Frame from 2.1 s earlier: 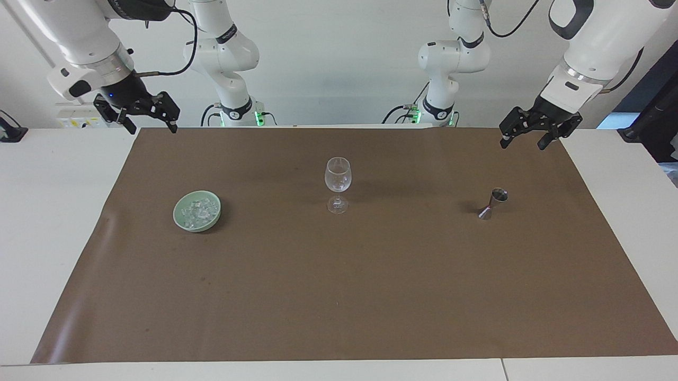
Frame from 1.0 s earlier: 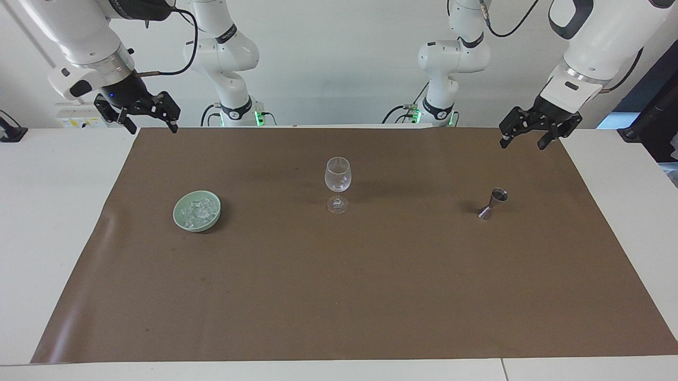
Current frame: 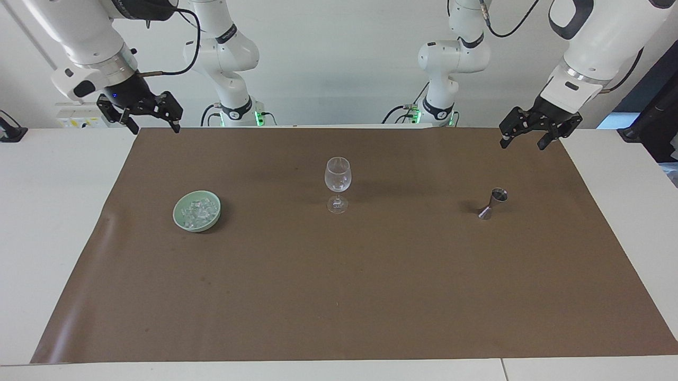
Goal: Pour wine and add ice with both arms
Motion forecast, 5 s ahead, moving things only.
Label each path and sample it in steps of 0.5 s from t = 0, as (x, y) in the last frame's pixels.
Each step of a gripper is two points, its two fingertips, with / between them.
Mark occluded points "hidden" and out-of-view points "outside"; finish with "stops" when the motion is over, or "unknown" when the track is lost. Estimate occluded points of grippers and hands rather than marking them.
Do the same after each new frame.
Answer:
robot's left gripper: (505, 145)/(540, 146) (505, 145)/(540, 146) (502, 142)/(537, 143) (506, 141)/(539, 141) (515, 146)/(548, 144) (518, 181)/(533, 165) (535, 216)/(532, 191) (538, 225)/(528, 198) (515, 220)/(504, 195) (504, 212)/(490, 189) (504, 216)/(488, 194)
robot's right gripper: (137, 131)/(176, 130) (150, 132)/(189, 129) (154, 132)/(193, 129) (154, 132)/(193, 129) (158, 132)/(197, 129) (161, 131)/(200, 129) stops

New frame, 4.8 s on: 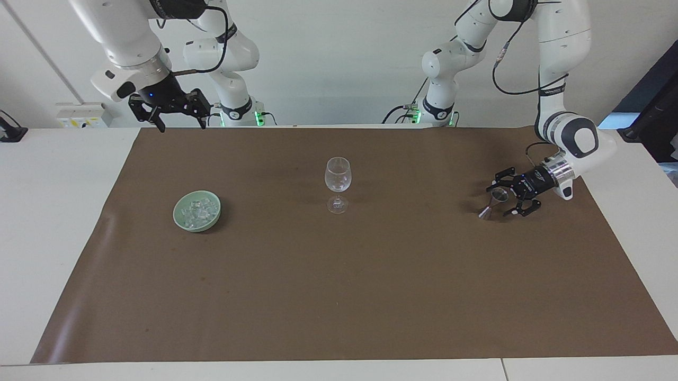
steel jigger: (493, 204) (493, 204) (493, 204) (493, 204) (495, 191) (472, 169) (428, 160) (391, 159) (375, 162) (370, 166) (366, 168)
robot's left gripper: (504, 214)/(488, 192) (501, 216)/(486, 195) (497, 217)/(483, 197) (491, 211)/(487, 206) (494, 202)/(490, 197) (473, 176)/(469, 171) (427, 165)/(424, 159) (389, 168)/(387, 163) (376, 171)/(374, 166) (367, 173)/(366, 168) (367, 176)/(367, 171)
robot's right gripper: (164, 129)/(203, 126) (164, 129)/(203, 126) (165, 129)/(203, 126) (165, 129)/(203, 126) (165, 129)/(203, 126) (165, 129)/(203, 126) (165, 129)/(203, 126) (165, 129)/(203, 126) (165, 129)/(203, 126) (165, 132)/(202, 129) (159, 142)/(196, 140)

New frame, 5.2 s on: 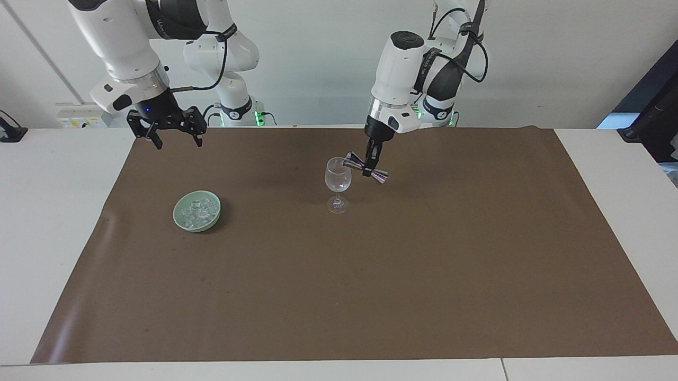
steel jigger: (366, 168) (364, 166) (363, 164) (362, 164) (360, 163) (364, 164) (387, 170) (440, 181) (489, 194) (506, 205) (502, 213)
robot's left gripper: (366, 175)/(367, 171) (368, 173)/(369, 169) (366, 171)/(368, 168) (362, 171)/(365, 168) (364, 169)/(367, 166) (364, 170)/(365, 166) (382, 177)/(382, 172) (441, 187)/(439, 181) (501, 206)/(497, 200) (506, 210)/(501, 205) (501, 220)/(496, 215)
robot's right gripper: (161, 146)/(199, 144) (152, 152)/(189, 148) (141, 162)/(178, 157) (155, 173)/(189, 167) (167, 193)/(200, 186) (171, 205)/(203, 198) (184, 206)/(213, 200) (189, 208)/(215, 203) (185, 210)/(208, 206) (188, 215)/(210, 212) (190, 215)/(211, 212)

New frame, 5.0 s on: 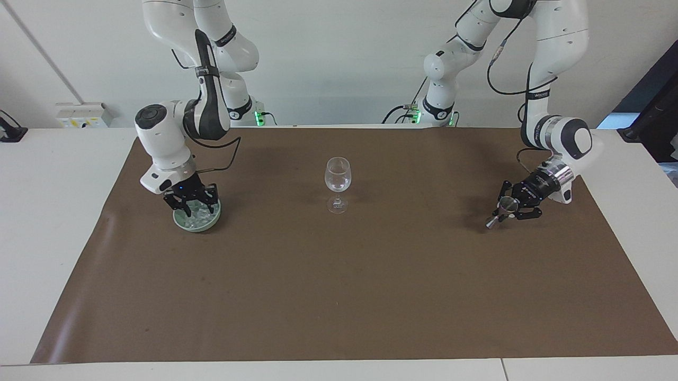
clear ice cube: (201, 213) (201, 213) (201, 213) (201, 213) (201, 213) (217, 201) (237, 186) (299, 170) (351, 159) (344, 162) (339, 170)
robot's left gripper: (501, 221)/(495, 215) (496, 220)/(491, 215) (500, 222)/(489, 211) (522, 217)/(501, 197) (535, 204)/(527, 184) (539, 185)/(545, 167) (509, 167)/(533, 157) (513, 161)/(547, 157) (522, 152)/(557, 151) (518, 147)/(554, 147) (516, 146)/(552, 145)
robot's right gripper: (190, 215)/(211, 212) (193, 216)/(213, 213) (194, 215)/(211, 213) (196, 215)/(209, 214) (198, 215)/(207, 214) (196, 211)/(205, 210) (232, 188)/(242, 187) (309, 177)/(320, 176) (349, 160)/(359, 160) (338, 164)/(348, 164) (333, 164)/(342, 164)

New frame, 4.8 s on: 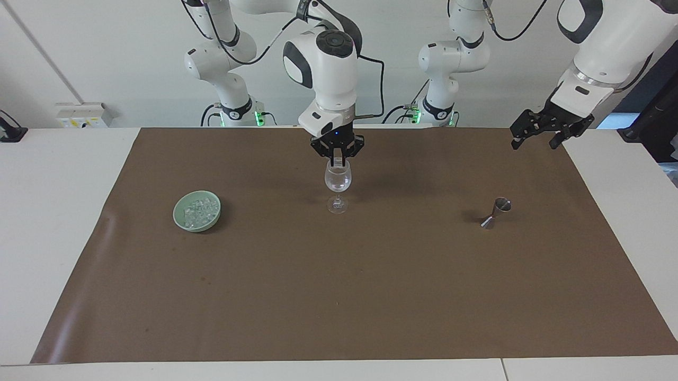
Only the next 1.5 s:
clear ice cube: (338, 163) (340, 183) stops
robot's right gripper: (333, 165)/(343, 165) (327, 162)/(349, 162) (280, 165)/(315, 168) (166, 155)/(204, 159)

